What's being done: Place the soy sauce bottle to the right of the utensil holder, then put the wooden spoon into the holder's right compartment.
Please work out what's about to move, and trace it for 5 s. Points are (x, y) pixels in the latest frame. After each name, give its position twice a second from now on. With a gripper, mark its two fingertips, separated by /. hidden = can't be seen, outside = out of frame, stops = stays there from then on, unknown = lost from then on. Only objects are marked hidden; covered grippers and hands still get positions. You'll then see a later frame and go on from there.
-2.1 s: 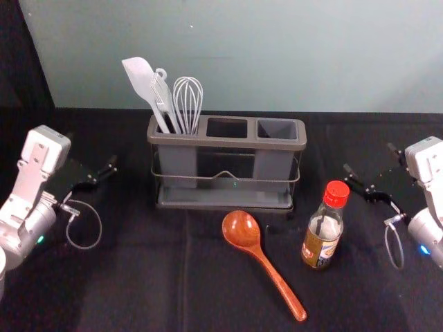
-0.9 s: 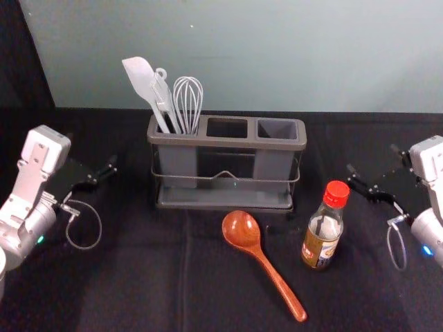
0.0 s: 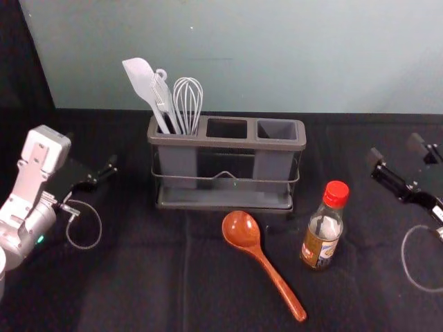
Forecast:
soy sauce bottle with red cap: (324, 227) (324, 227) (324, 227) (324, 227) (325, 224) (329, 209) (337, 170) (337, 160) (339, 158) (338, 150) (332, 147)
robot's right gripper: (367, 156)/(406, 140) (330, 181)/(364, 158) (312, 201)/(345, 174) (308, 204)/(340, 177) (313, 198)/(332, 182) (325, 177)/(339, 165) (332, 132)/(347, 120) (331, 122)/(346, 110) (336, 122)/(350, 111) (332, 113)/(346, 104) (329, 111)/(343, 104)

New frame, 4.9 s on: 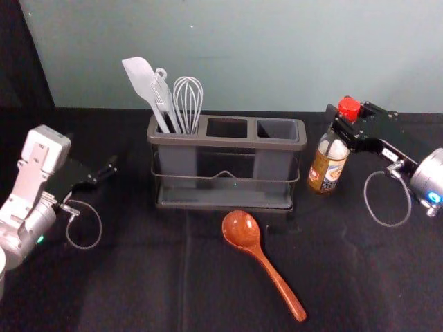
soy sauce bottle with red cap: (333, 147) (330, 147) (325, 151) (321, 159) (317, 164) stops
robot's right gripper: (329, 111)/(342, 104) (329, 109)/(343, 104) (322, 116)/(335, 111) (317, 124)/(331, 118) (317, 112)/(345, 100) (320, 113)/(357, 96) (293, 154)/(327, 129) (254, 208)/(285, 178) (243, 239)/(273, 208) (243, 243)/(273, 211) (243, 243)/(273, 212)

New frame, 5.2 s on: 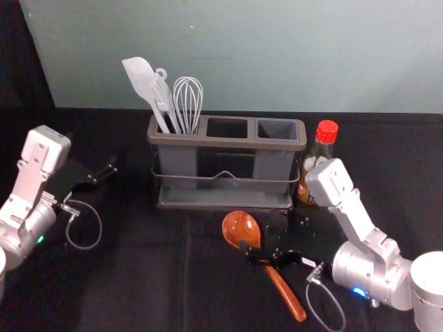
wooden spoon: (261, 259) (261, 259) (261, 259) (261, 259) (261, 259) (260, 259) (270, 262) (286, 262) (299, 235) (302, 211) (302, 206)
robot's right gripper: (242, 247)/(272, 216) (236, 257)/(268, 227) (229, 244)/(263, 219) (224, 241)/(259, 218) (221, 244)/(256, 221) (223, 243)/(251, 223) (229, 241)/(257, 220) (244, 251)/(270, 225) (260, 215)/(290, 187) (267, 183)/(304, 155) (266, 184)/(303, 156)

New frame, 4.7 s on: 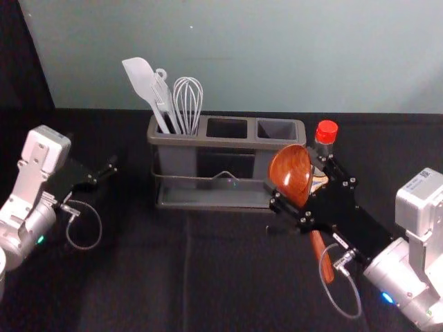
wooden spoon: (302, 205) (302, 206) (305, 167) (298, 133) (308, 116) (320, 98) (321, 81) (311, 67) (297, 61) (281, 63) (265, 66)
robot's right gripper: (267, 184)/(304, 155) (266, 185)/(303, 156) (270, 143)/(308, 115) (264, 110)/(303, 82) (273, 92)/(313, 63) (286, 73)/(327, 43) (285, 56)/(328, 24) (277, 42)/(321, 9) (260, 36)/(299, 7) (237, 32)/(273, 5) (233, 41)/(268, 15)

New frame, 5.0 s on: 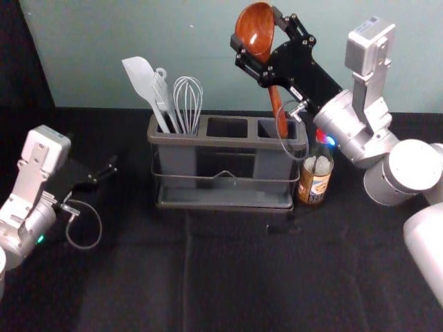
wooden spoon: (265, 66) (265, 80) (267, 93) (268, 106) (266, 130) stops
robot's right gripper: (233, 41)/(268, 15) (235, 54)/(269, 29) (235, 69)/(268, 45) (235, 78)/(272, 52) (240, 73)/(282, 45) (254, 90)/(299, 64) (285, 153)/(327, 128) (350, 152)/(395, 134) (356, 148)/(399, 132) (346, 143)/(387, 126) (344, 143)/(385, 126)

